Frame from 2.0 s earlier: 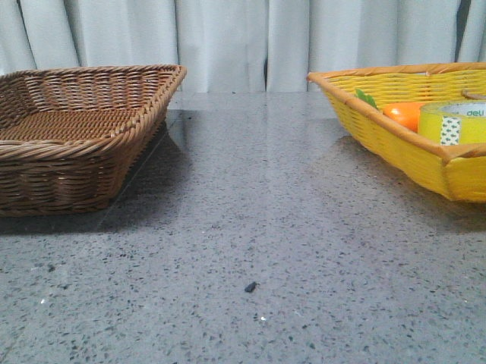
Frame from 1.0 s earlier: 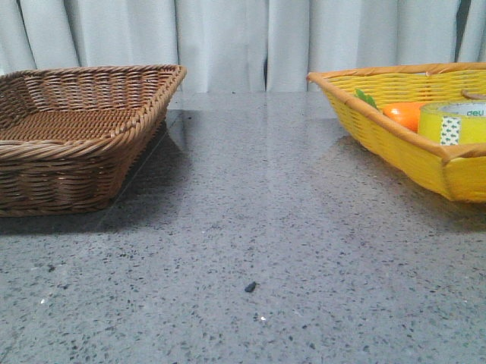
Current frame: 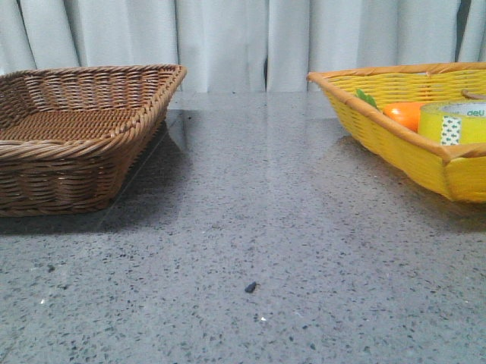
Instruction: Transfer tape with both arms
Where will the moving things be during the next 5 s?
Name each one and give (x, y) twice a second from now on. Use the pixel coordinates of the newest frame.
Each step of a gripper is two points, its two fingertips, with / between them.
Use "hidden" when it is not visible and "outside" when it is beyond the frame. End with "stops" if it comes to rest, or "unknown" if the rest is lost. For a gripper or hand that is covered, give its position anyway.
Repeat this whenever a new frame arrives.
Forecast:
yellow tape roll: (471, 134) (471, 134) (471, 134) (471, 134) (471, 134) (471, 134) (471, 134) (473, 139) (473, 96) (386, 59) (293, 125)
robot's right gripper: outside outside outside outside outside outside (468, 92)/outside (467, 122)/outside (472, 109)/(484, 109) outside (270, 86)/(283, 86)

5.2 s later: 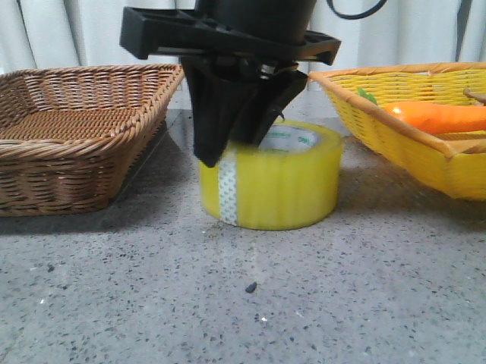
yellow tape roll: (269, 175) (269, 175) (269, 175) (269, 175) (269, 175) (267, 175) (239, 149) (133, 24) (58, 28) (54, 69) (50, 110)
robot's left gripper: outside outside outside (186, 3)/outside (310, 147)/(358, 159) (307, 186)/(349, 206) (320, 187)/(339, 196) outside (72, 95)/(85, 99) (100, 143)/(116, 148) (63, 22)/(79, 24)
robot's right gripper: (261, 109)/(282, 108) (281, 9)/(286, 9) outside outside outside outside outside outside outside outside outside

